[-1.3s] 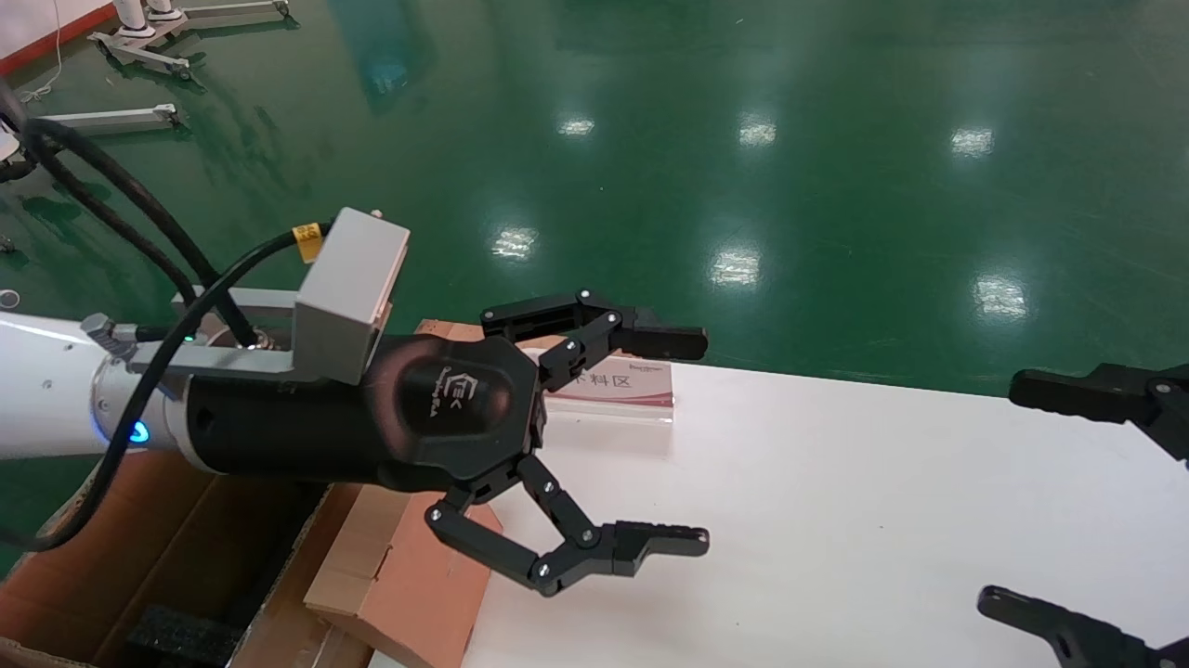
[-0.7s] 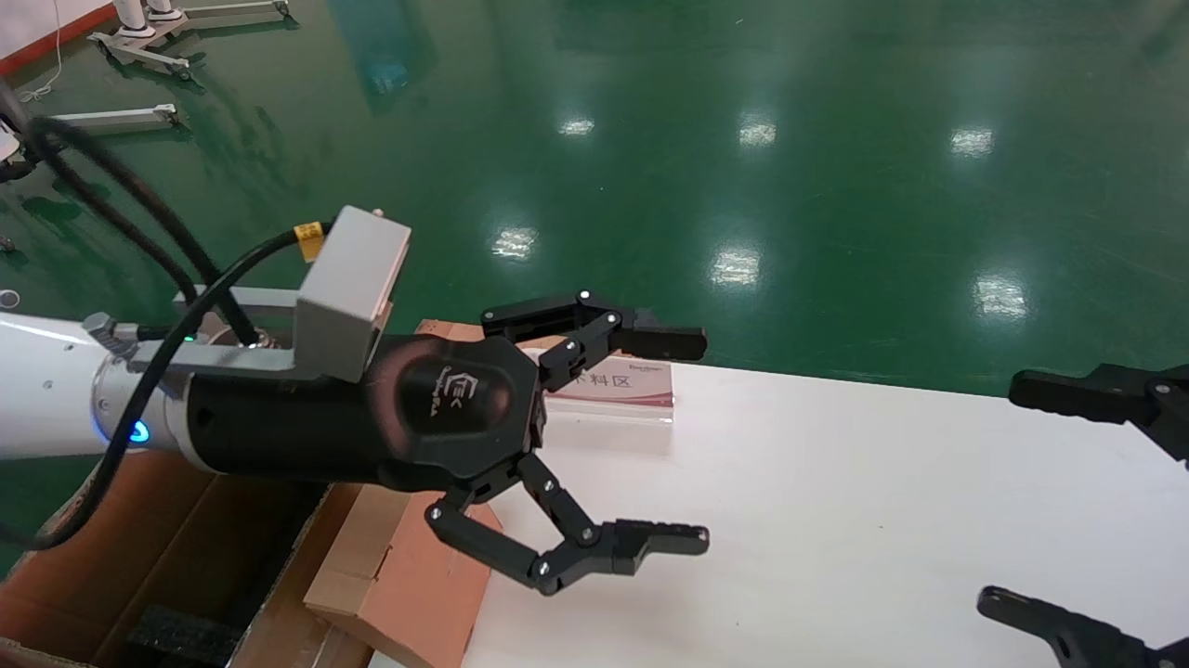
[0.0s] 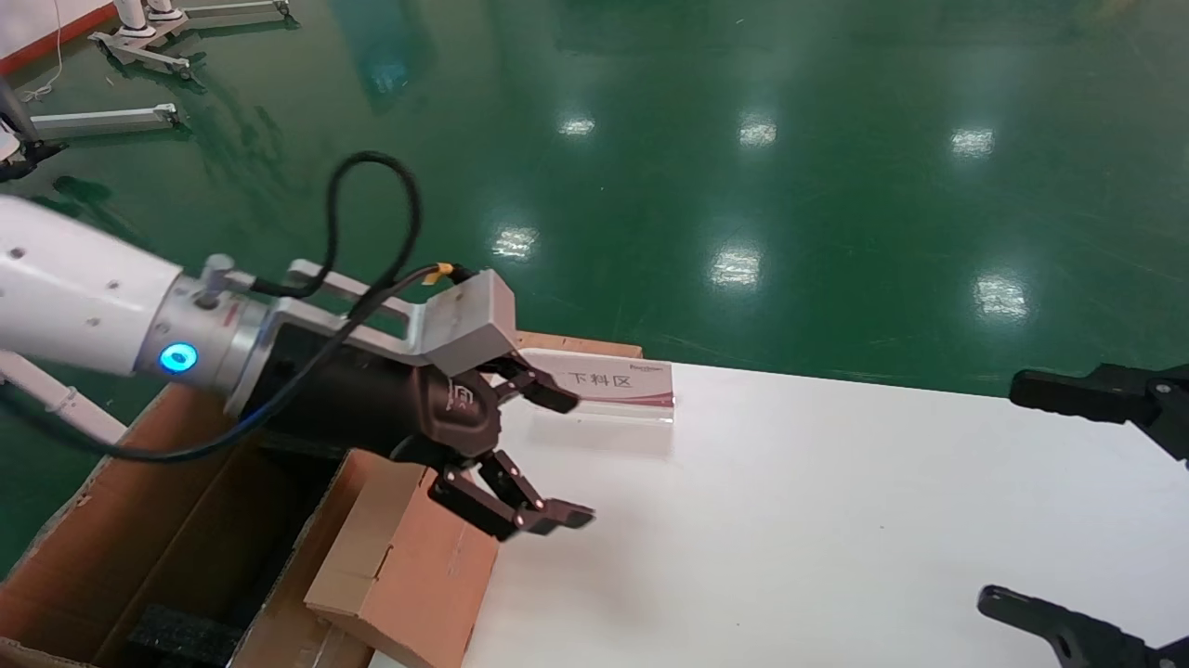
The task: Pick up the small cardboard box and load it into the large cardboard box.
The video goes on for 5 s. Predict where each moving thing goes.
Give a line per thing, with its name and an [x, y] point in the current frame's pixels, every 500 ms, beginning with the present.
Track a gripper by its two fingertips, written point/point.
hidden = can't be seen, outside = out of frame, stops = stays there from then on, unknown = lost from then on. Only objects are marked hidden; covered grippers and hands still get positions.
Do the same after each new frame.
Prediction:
small cardboard box: [407, 549] [407, 549] [407, 549] [407, 549] [407, 549] [407, 549] [406, 547] [404, 543] [409, 490] [418, 405] [286, 263]
robot's left gripper: [592, 518]/[589, 421] [549, 513]/[537, 431] [470, 510]/[449, 437] [417, 538]/[390, 465] [402, 570]/[371, 499] [407, 574]/[375, 507] [408, 574]/[376, 508] [405, 569]/[379, 515] [408, 551]/[394, 524] [405, 419]/[396, 408] [276, 293]/[267, 286]
robot's right gripper: [991, 609]/[1012, 385] [991, 609]/[1012, 385] [991, 609]/[1012, 385] [991, 609]/[1012, 385] [991, 609]/[1012, 385] [991, 609]/[1012, 385] [991, 607]/[1012, 385] [977, 585]/[997, 395] [955, 532]/[968, 426] [949, 490]/[953, 459] [949, 479]/[951, 469]

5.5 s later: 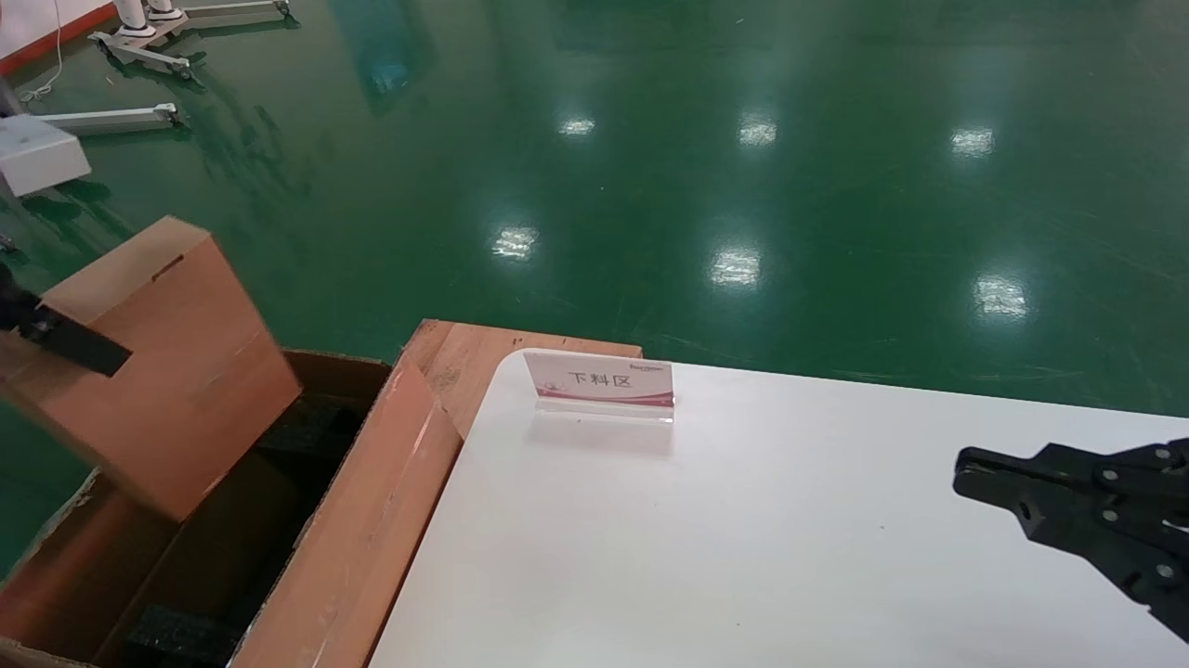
small cardboard box: [145, 367] [123, 445] [134, 484] [144, 482] [154, 477] [164, 484] [168, 501] [171, 506] [215, 546] [258, 584] [258, 584]
robot's left gripper: [152, 357]/[144, 350] [112, 431]/[104, 426] [119, 467]/[111, 463] [136, 464]/[128, 461] [153, 464]/[145, 460] [156, 478]/[148, 474] [163, 497]/[155, 494] [167, 498]/[149, 491] [176, 500]/[134, 484] [224, 478]/[175, 450] [288, 426]/[250, 389]
robot's right gripper: [949, 480]/[951, 468] [949, 502]/[956, 449] [962, 554]/[979, 412] [984, 598]/[1005, 390] [991, 608]/[1012, 385] stops

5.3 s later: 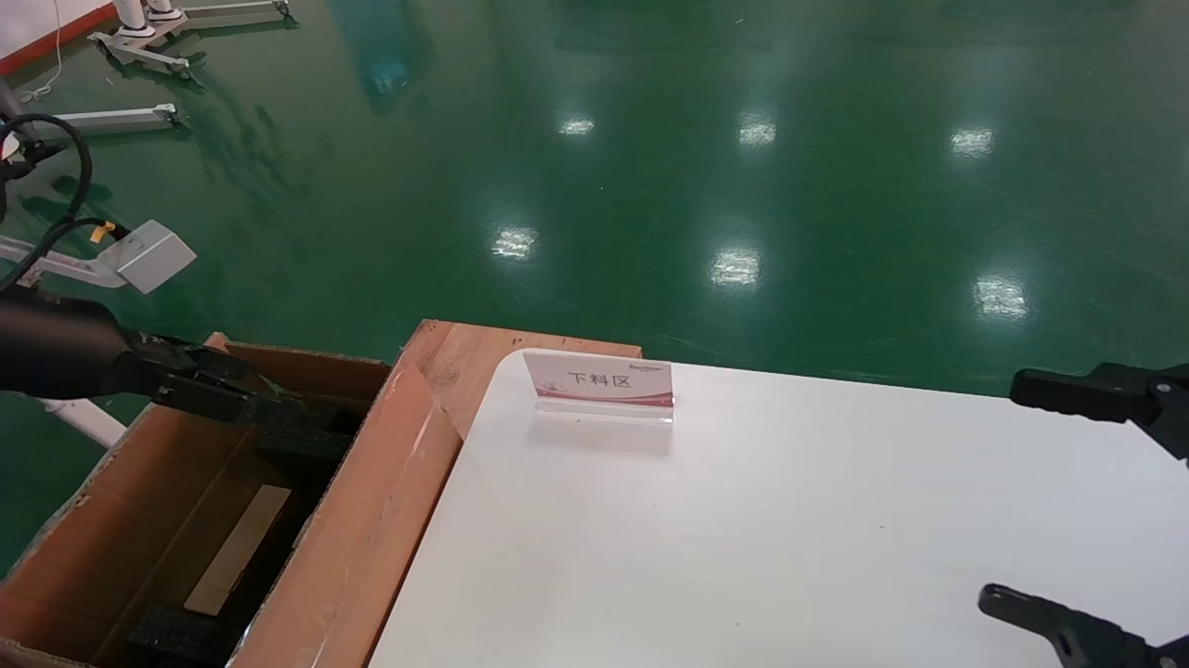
robot's left gripper: [320, 411]/[288, 370] [444, 421]/[426, 364] [570, 461]/[563, 378] [665, 509]/[667, 389] [696, 540]/[701, 375] stops

